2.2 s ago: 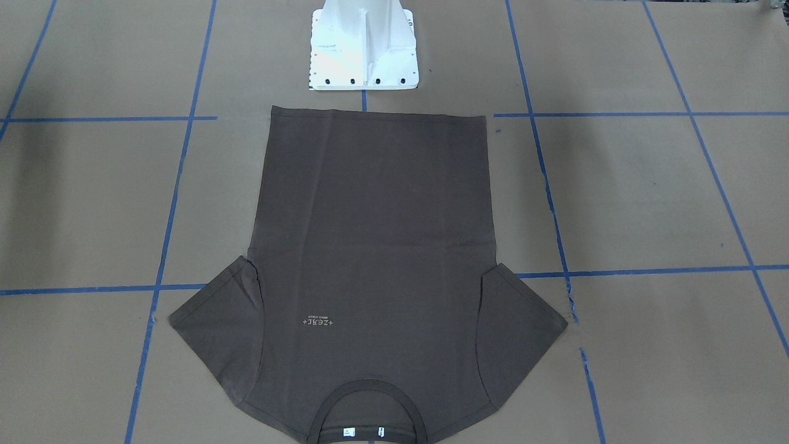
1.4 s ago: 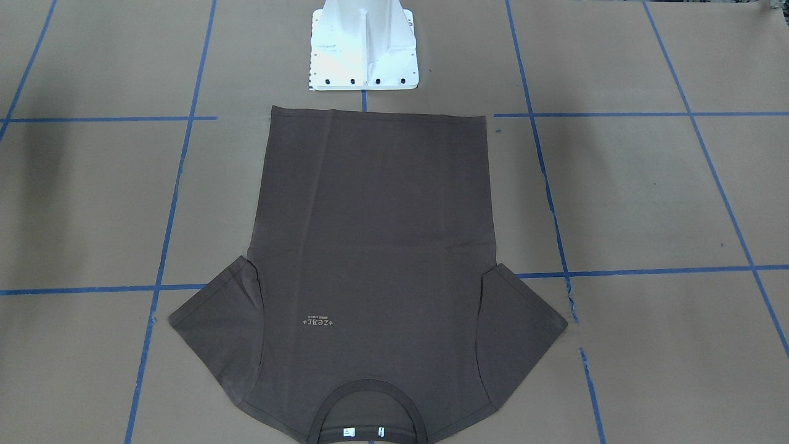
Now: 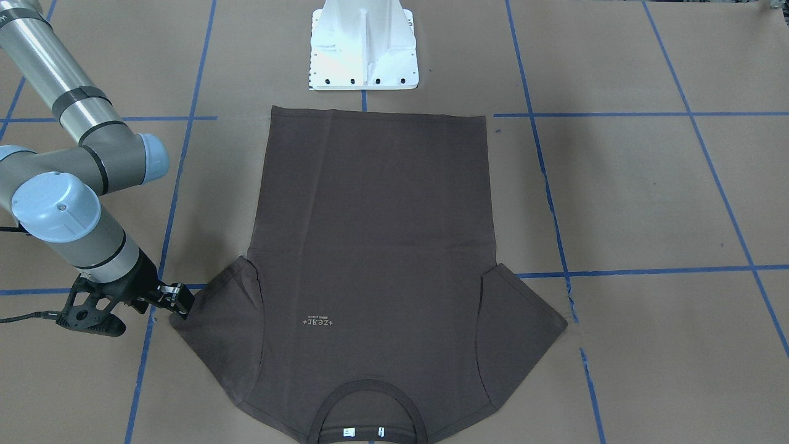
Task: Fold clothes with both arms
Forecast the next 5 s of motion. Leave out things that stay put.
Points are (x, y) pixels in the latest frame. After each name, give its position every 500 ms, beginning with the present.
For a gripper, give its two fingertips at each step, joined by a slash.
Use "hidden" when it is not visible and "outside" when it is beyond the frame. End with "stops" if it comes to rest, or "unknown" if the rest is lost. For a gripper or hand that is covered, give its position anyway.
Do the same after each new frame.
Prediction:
robot's left gripper: outside outside outside outside outside outside outside outside (779, 211)/(730, 197) (679, 263)/(634, 257) (625, 312)/(581, 311)
robot's right gripper: (185, 315)/(146, 309) (188, 322)/(154, 316) (187, 321)/(158, 317) (184, 320)/(164, 316) (183, 321)/(165, 318) (186, 321)/(185, 321) (249, 323)/(248, 323) (302, 326)/(297, 325) (330, 304)/(288, 301) (254, 262)/(210, 260) (178, 250)/(137, 245)

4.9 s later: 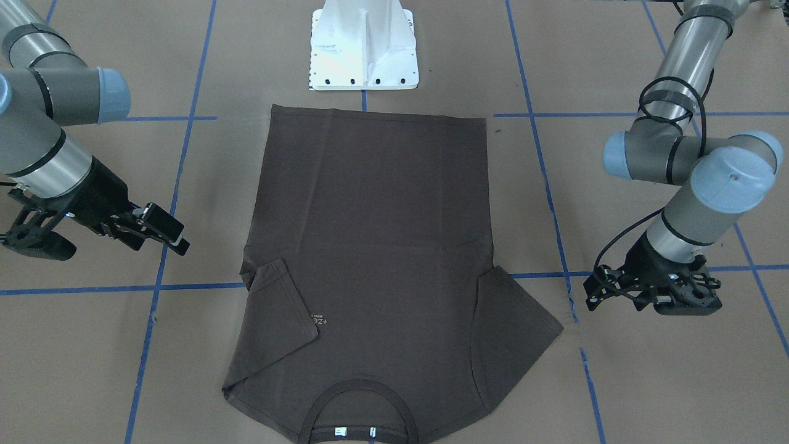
robot's left gripper: (635, 305)/(590, 304) (584, 321)/(547, 322) (569, 325)/(541, 326) (552, 327)/(544, 327) (517, 324)/(516, 324) (468, 329)/(467, 329) (452, 331)/(450, 331) (452, 268)/(416, 265) (472, 224)/(437, 220) (480, 220)/(446, 217) (478, 219)/(443, 217)
robot's right gripper: (187, 250)/(145, 247) (168, 248)/(127, 243) (165, 248)/(124, 243) (164, 248)/(123, 243) (164, 249)/(123, 244) (160, 251)/(119, 245) (159, 252)/(118, 246) (216, 231)/(176, 226) (296, 166)/(260, 157) (305, 128)/(278, 118) (294, 115)/(270, 102)

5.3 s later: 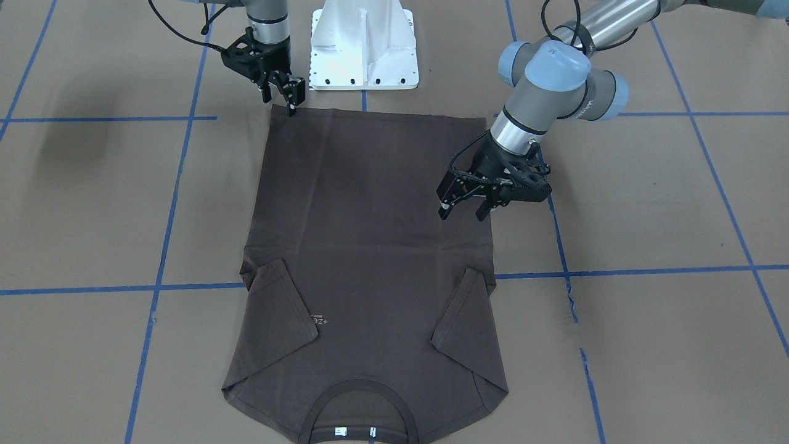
dark brown T-shirt: (369, 279) (369, 278) (369, 278) (369, 278) (369, 277) (369, 277) (369, 274) (371, 255) (373, 236) (374, 241) (376, 261)
robot's left gripper: (477, 219)/(442, 217) (476, 218)/(442, 216) (482, 207)/(448, 205) (485, 147)/(456, 149) (484, 122)/(458, 127) (490, 118)/(465, 124) (484, 120)/(474, 123) (472, 107)/(472, 107) (460, 58)/(460, 58) (460, 70)/(460, 70) (479, 176)/(479, 176)
robot's right gripper: (291, 116)/(268, 104) (280, 113)/(273, 109) (275, 106)/(274, 105) (275, 103)/(274, 103) (273, 105)/(273, 104) (274, 102)/(273, 101) (271, 102)/(271, 102) (270, 102)/(269, 102) (258, 80)/(257, 80) (252, 97)/(252, 96) (247, 192)/(247, 192)

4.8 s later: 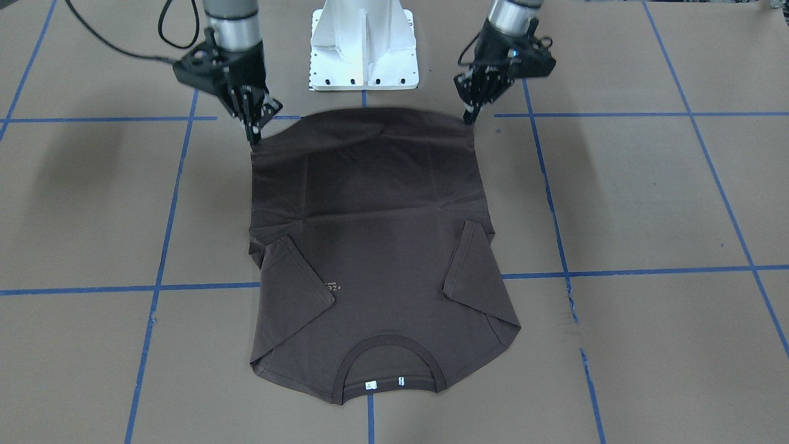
dark brown T-shirt: (375, 253) (377, 271) (380, 289) (380, 292) stops
robot's left gripper: (468, 125)/(468, 125) (496, 219)/(495, 219) (513, 265)/(512, 265) (523, 293)/(522, 293) (522, 306)/(521, 306) (524, 310)/(512, 313) (520, 301)/(502, 305) stops
robot's right gripper: (255, 144)/(254, 144) (239, 240)/(238, 239) (242, 307)/(241, 307) (251, 341)/(250, 340) (246, 355)/(245, 355) (264, 359)/(243, 349) (270, 303)/(243, 294) (263, 241)/(238, 230) (269, 226)/(245, 215) (265, 229)/(244, 219) (254, 226)/(250, 224)

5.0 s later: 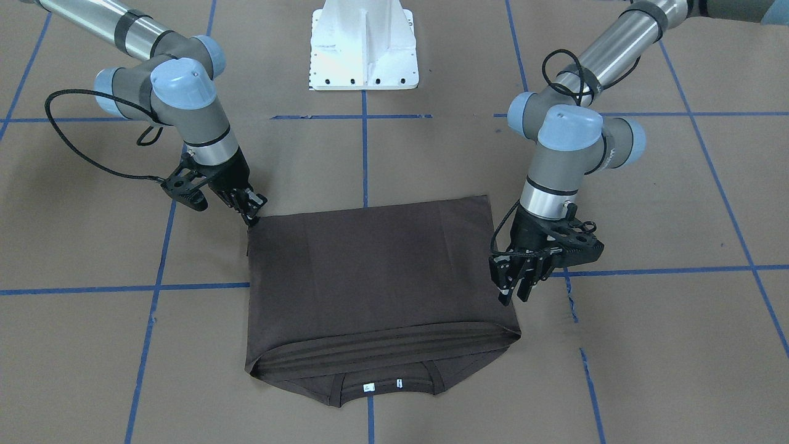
dark brown T-shirt: (378, 296) (355, 247) (333, 199) (327, 189) (321, 178) (319, 176) (319, 176) (319, 176) (346, 207) (373, 239) (387, 255)
robot's left gripper: (521, 299)/(503, 303) (503, 290)/(487, 292) (478, 263)/(461, 264) (475, 218)/(451, 220) (463, 182)/(441, 187) (456, 157)/(437, 163) (453, 155)/(435, 161) (445, 163)/(445, 164) (466, 191)/(465, 191) (482, 287)/(481, 287) (496, 320)/(471, 328)
robot's right gripper: (253, 225)/(251, 224) (264, 159)/(263, 159) (269, 65)/(269, 65) (274, 67)/(257, 62) (269, 112)/(241, 102) (277, 134)/(249, 124) (274, 139)/(246, 128) (273, 139)/(244, 128) (274, 139)/(245, 128) (272, 144)/(244, 134) (293, 159)/(263, 150)

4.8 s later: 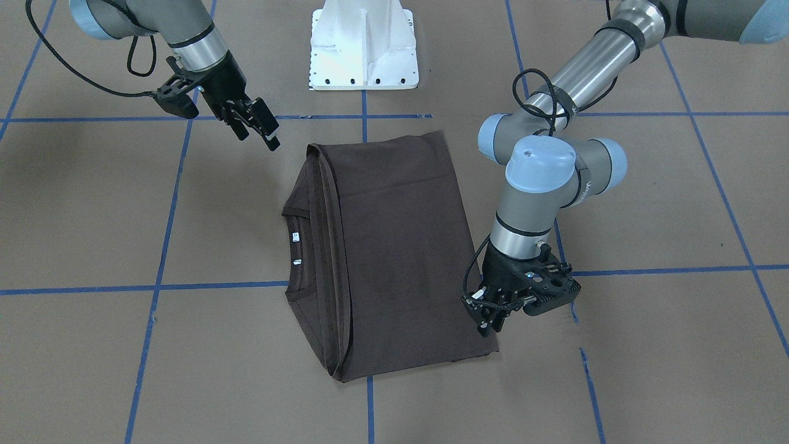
robot's left gripper: (489, 329)/(486, 330) (503, 293)/(475, 300) (504, 277)/(476, 283) (501, 274)/(474, 281) (498, 270)/(471, 277) (491, 256)/(461, 260) (531, 259)/(482, 257) (602, 276)/(544, 272) (622, 267)/(565, 262) (620, 255)/(566, 248) (604, 266)/(556, 265)
robot's right gripper: (275, 150)/(247, 140) (321, 166)/(288, 158) (335, 162)/(295, 160) (317, 159)/(278, 161) (279, 161)/(238, 165) (294, 159)/(252, 162) (296, 163)/(253, 165) (319, 165)/(275, 167) (333, 166)/(290, 165) (343, 169)/(302, 165) (348, 166)/(312, 158)

